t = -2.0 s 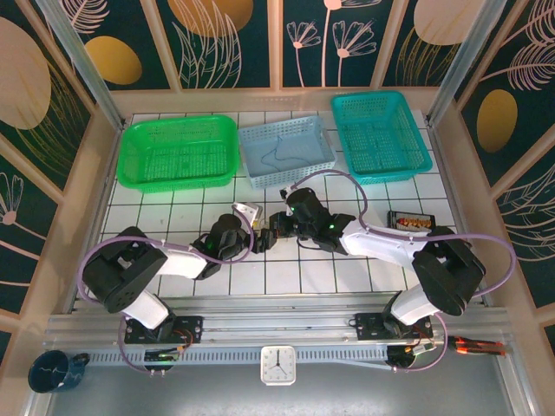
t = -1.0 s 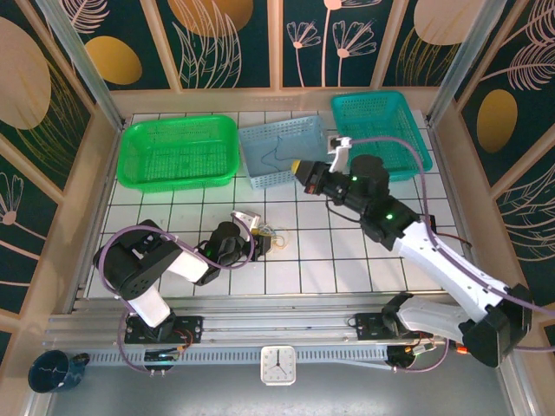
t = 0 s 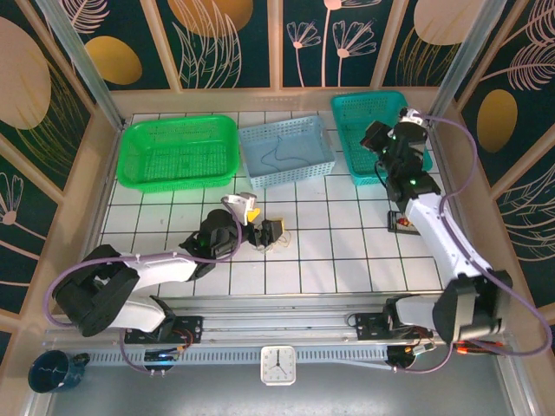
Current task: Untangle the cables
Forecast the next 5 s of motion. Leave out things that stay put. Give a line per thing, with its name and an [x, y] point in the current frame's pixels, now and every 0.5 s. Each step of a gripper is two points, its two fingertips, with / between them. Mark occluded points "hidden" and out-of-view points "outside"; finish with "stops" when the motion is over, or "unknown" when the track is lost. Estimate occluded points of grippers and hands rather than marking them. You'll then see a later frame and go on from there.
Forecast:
orange cable: [282, 238] [282, 238] [282, 238] [282, 238] [282, 238] [282, 238] [282, 238] [282, 238] [278, 238] [275, 233] [281, 222]
robot's left gripper: [260, 211]/[282, 220] [261, 206]/[283, 215] [259, 206]/[282, 213] [251, 209]/[274, 210] [245, 212]/[266, 208] [240, 218]/[258, 212] [246, 225]/[265, 222] stops
robot's right gripper: [374, 125]/[374, 125] [374, 123]/[381, 129] [368, 120]/[384, 132] [329, 152]/[348, 159] [309, 199]/[333, 207] [290, 231]/[303, 233] [276, 243]/[285, 243] [274, 242]/[282, 242] [276, 243]/[277, 243] [273, 227]/[274, 227] [280, 216]/[280, 216]

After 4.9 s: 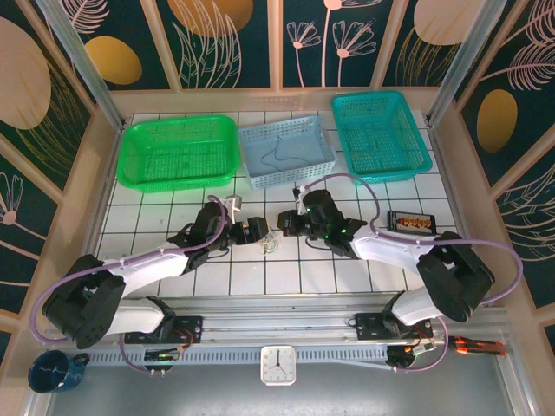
orange cable: [279, 225] [286, 210] [286, 205] [286, 201] [286, 199] [286, 199] [287, 199] [286, 199] [283, 199] [280, 198] [286, 195]
robot's left gripper: [247, 227]/[266, 224] [247, 227]/[267, 225] [264, 213]/[273, 212] [277, 207]/[283, 208] [282, 207]/[287, 208] [287, 206]/[287, 206] [278, 210]/[285, 212] [275, 206]/[285, 210] [277, 205]/[284, 208] [276, 205]/[285, 209] [277, 201]/[279, 202]
robot's right gripper: [278, 219]/[278, 219] [286, 204]/[286, 204] [287, 197]/[287, 197] [285, 196]/[286, 196] [285, 196]/[285, 196] [286, 196]/[286, 196] [287, 195]/[287, 195] [286, 196]/[286, 196] [282, 197]/[282, 197] stops

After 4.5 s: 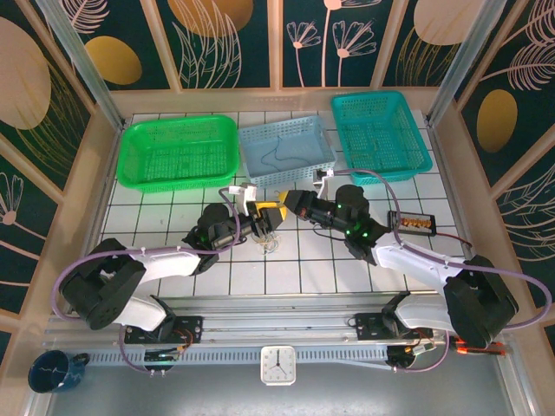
orange cable: [280, 198] [286, 195] [291, 191] [292, 193] [290, 198] [311, 179] [331, 160] [351, 141] stops
robot's left gripper: [276, 205]/[285, 209] [277, 201]/[279, 202] [273, 205]/[273, 205] [268, 200]/[275, 202] [273, 190]/[279, 193] [274, 190]/[283, 194] [270, 197]/[282, 199] [261, 203]/[275, 204] [250, 206]/[267, 203] [240, 206]/[260, 199] [243, 208]/[264, 200]
robot's right gripper: [280, 197]/[280, 197] [280, 196]/[280, 196] [287, 190]/[287, 190] [299, 186]/[299, 186] [295, 197]/[295, 197] [315, 170]/[315, 170] [367, 124]/[367, 124] [362, 116]/[370, 125] [330, 142]/[339, 148] [282, 216]/[294, 217] [277, 249]/[287, 248]

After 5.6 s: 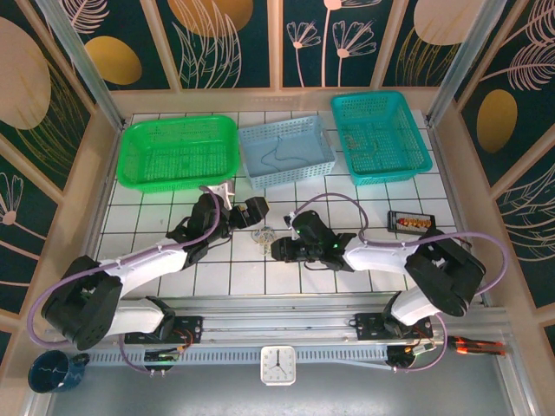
white cable: [267, 241] [264, 236] [278, 212] [280, 224] [280, 227] [281, 227] [281, 227] [279, 224] [276, 219] [275, 216] [277, 214]
white cable: [268, 242] [264, 237] [279, 213] [281, 225] [281, 229] stops
yellow cable: [266, 241] [264, 237] [278, 214] [281, 225] [281, 228] stops
blue cable: [265, 238] [262, 234] [276, 212] [279, 224] [279, 227] stops
robot's left gripper: [245, 209]/[266, 202] [248, 214]/[268, 207] [249, 214]/[269, 208] [253, 216]/[269, 211] [263, 221]/[272, 220] [272, 228]/[281, 230] [273, 228]/[280, 230] [276, 228]/[276, 228] [272, 211]/[272, 211] [272, 208]/[272, 208] [275, 207]/[275, 207]
robot's right gripper: [272, 251]/[279, 250] [272, 241]/[272, 241] [284, 214]/[284, 214] [289, 223]/[289, 223] [286, 224]/[286, 224] [287, 226]/[287, 226] [287, 226]/[287, 226] [287, 226]/[287, 226] [296, 236]/[296, 236] [294, 231]/[303, 233] [286, 226]/[298, 224]

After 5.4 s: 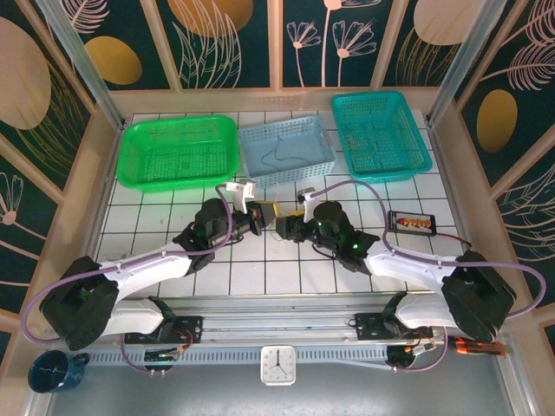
white cable: [277, 212] [279, 197] [281, 182] [280, 172] [278, 169] [266, 209] [254, 250] stops
white cable: [282, 231] [284, 231] [286, 231] [286, 231] [282, 235] [279, 242] [279, 247] [278, 246] [277, 246] [282, 237] [282, 237]
yellow cable: [283, 231] [285, 230] [287, 229] [287, 229] [283, 234] [281, 242] [280, 247] [280, 247] [278, 247] [282, 238] [282, 238]
blue cable: [282, 230] hidden hidden hidden hidden hidden [276, 247] [275, 246] [273, 244] [277, 234] [278, 234]
robot's left gripper: [278, 205]/[278, 205] [281, 201]/[281, 201] [282, 183]/[282, 183] [280, 166]/[280, 166] [277, 161]/[277, 161] [270, 189]/[270, 189] [257, 199]/[270, 198] [248, 207]/[272, 206] [255, 221]/[277, 222] [253, 230]/[271, 229] [260, 230]/[273, 230]
robot's right gripper: [277, 220]/[289, 215] [273, 213]/[283, 210] [285, 218]/[291, 218] [285, 221]/[294, 221] [281, 225]/[295, 225] [274, 232]/[294, 230] [282, 230]/[298, 228] [291, 244]/[303, 241] [285, 247]/[288, 246] [292, 233]/[292, 233] [292, 233]/[292, 233]

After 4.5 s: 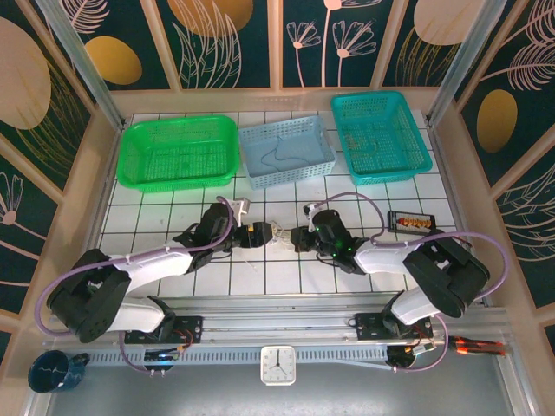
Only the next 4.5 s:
white cable: [282, 237] [282, 237] [283, 236] [288, 231] [290, 234] [290, 235] [292, 232] [304, 229] [300, 224] [297, 185]
blue cable: [277, 234] [278, 234] [280, 233] [284, 229] [286, 231] [286, 231] [284, 228] [276, 226] [275, 224] [272, 217]
robot's left gripper: [253, 230]/[271, 229] [260, 230]/[272, 231] [271, 230]/[274, 230] [269, 224]/[274, 224] [270, 224]/[281, 227] [277, 230]/[284, 232] [279, 222]/[279, 222] [265, 219]/[265, 219] stops
robot's right gripper: [292, 233]/[292, 233] [292, 233]/[292, 233] [292, 232]/[292, 232] [302, 226]/[302, 227] [301, 229]/[301, 229] [298, 232]/[299, 232] [310, 224]/[310, 224] [346, 225]/[346, 225] [338, 214]/[338, 214] [321, 152]/[321, 152]

